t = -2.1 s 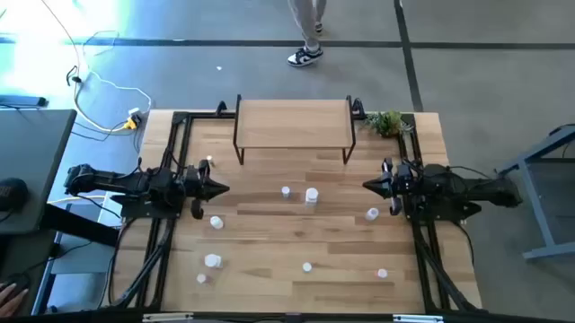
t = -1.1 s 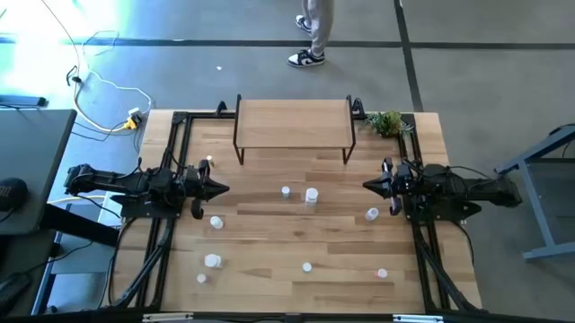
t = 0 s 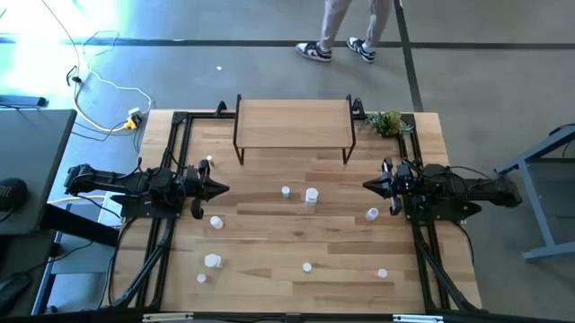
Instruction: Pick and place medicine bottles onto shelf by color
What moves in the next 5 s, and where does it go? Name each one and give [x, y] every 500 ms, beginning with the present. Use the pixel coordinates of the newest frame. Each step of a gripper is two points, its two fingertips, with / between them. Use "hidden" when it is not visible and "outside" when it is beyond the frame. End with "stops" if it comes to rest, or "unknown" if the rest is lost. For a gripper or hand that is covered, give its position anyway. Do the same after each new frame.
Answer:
robot's left gripper: [230, 190]/[230, 190] [230, 190]/[230, 190] [229, 176]/[229, 176] [226, 171]/[226, 171] [225, 170]/[225, 170] [225, 169]/[225, 172] [219, 157]/[218, 162] [230, 150]/[231, 158] [260, 160]/[263, 171] [274, 176]/[278, 186] [282, 184]/[286, 193]

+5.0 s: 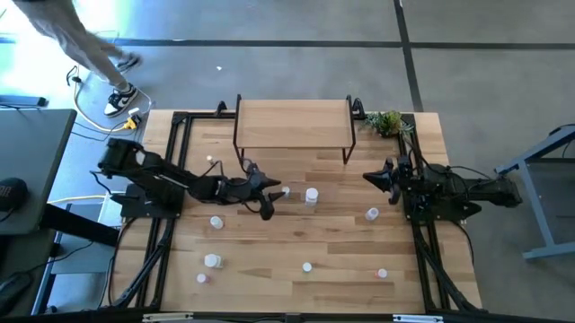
small green bottle with white cap: [286, 193] hidden hidden hidden hidden hidden [273, 193] [273, 193] [273, 193] hidden hidden
robot's left gripper: [282, 184]/[286, 193] [290, 186]/[294, 195] [286, 184]/[290, 193] [283, 182]/[288, 191] [273, 186]/[280, 187] [275, 189]/[281, 190] [270, 178]/[274, 178] [266, 164]/[274, 164] [270, 185]/[278, 183] [270, 194]/[277, 192] [268, 192]/[275, 191]

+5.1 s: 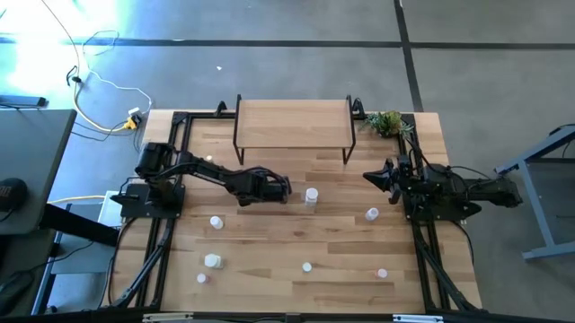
small green bottle with white cap: hidden hidden hidden hidden [301, 161] [304, 146] [308, 130] stops
robot's left gripper: [268, 192]/[275, 190] [260, 196]/[267, 195] [260, 198]/[263, 198] [277, 197]/[280, 198] [303, 160]/[305, 162] [314, 123]/[316, 125] [315, 121]/[317, 124] [311, 127]/[314, 129] [309, 128]/[312, 130] stops

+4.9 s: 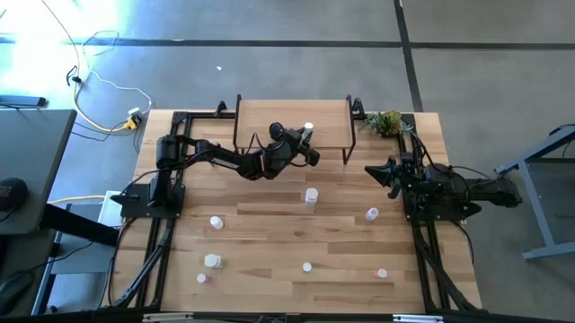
robot's left gripper: [307, 128]/[312, 132] [306, 129]/[313, 134] [306, 128]/[313, 133] [304, 126]/[315, 134] [304, 123]/[315, 130] [304, 119]/[316, 127] [305, 128]/[313, 139] [297, 172]/[298, 189] [303, 198]/[304, 213] [302, 193]/[304, 207] [287, 186]/[292, 200]
robot's right gripper: [365, 168]/[365, 168] [365, 168]/[365, 168] [365, 168]/[365, 168] [365, 168]/[365, 168] [365, 168]/[365, 168] [365, 168]/[365, 168] [369, 163]/[369, 163] [376, 158]/[376, 158] [371, 163]/[371, 163] [359, 173]/[361, 166] [349, 174]/[353, 164]

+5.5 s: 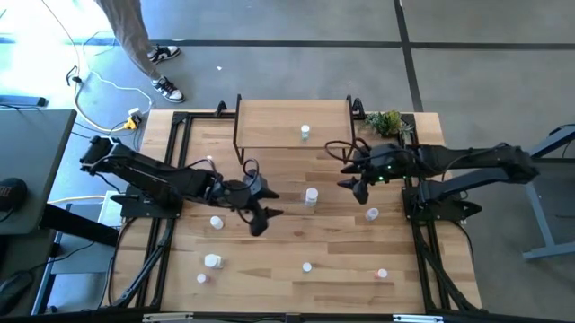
large white medicine bottle: [311, 198] [311, 198] [311, 198] [311, 198] hidden hidden hidden hidden hidden hidden [334, 94]
robot's left gripper: [280, 198]/[283, 213] [266, 188]/[267, 204] [244, 163]/[245, 180] [236, 151]/[238, 167] [236, 151]/[238, 167] [236, 151]/[238, 167] [236, 151]/[238, 167] [236, 152]/[238, 167] [236, 152]/[238, 167] [236, 147]/[239, 163] [233, 134]/[238, 149]
robot's right gripper: [337, 183]/[340, 173] [321, 187]/[325, 178] [313, 182]/[317, 172] [307, 186]/[314, 178] [308, 192]/[317, 186] [307, 198]/[317, 192] [307, 198]/[317, 192] [309, 200]/[316, 195] [304, 183]/[311, 177] [312, 127]/[319, 121] [334, 96]/[342, 92]

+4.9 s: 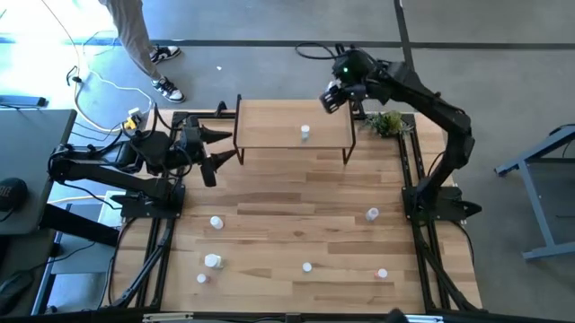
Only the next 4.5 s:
large white medicine bottle: [334, 91] [335, 106] hidden hidden [333, 112] stops
robot's left gripper: [233, 135]/[239, 150] [229, 127]/[237, 141] [224, 112]/[233, 125] [221, 107]/[231, 119] [210, 111]/[221, 122] [198, 137]/[210, 142] [199, 151]/[212, 151] [200, 155]/[214, 156] [204, 159]/[216, 164] [201, 152]/[213, 157]
robot's right gripper: [331, 94]/[339, 89] [334, 108]/[341, 104] [332, 112]/[339, 107] [329, 110]/[340, 103] [331, 98]/[342, 91] [336, 85]/[348, 79] stops

